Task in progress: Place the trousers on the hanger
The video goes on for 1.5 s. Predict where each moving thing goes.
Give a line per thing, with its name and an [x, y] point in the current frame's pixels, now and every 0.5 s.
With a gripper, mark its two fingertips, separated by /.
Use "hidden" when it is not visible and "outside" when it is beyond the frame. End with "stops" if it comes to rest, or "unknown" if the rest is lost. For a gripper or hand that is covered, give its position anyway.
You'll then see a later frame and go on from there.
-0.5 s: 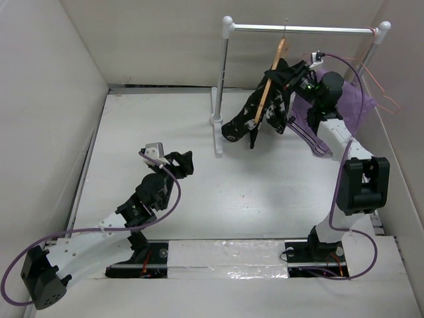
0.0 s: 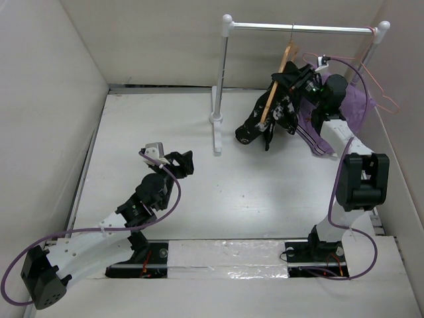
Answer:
wooden hanger: [278, 81] [284, 81] [286, 76] [286, 76]
robot's right gripper: [273, 74]/[273, 76] [281, 75]/[285, 82] [298, 99]/[310, 101] [286, 160]/[303, 151]

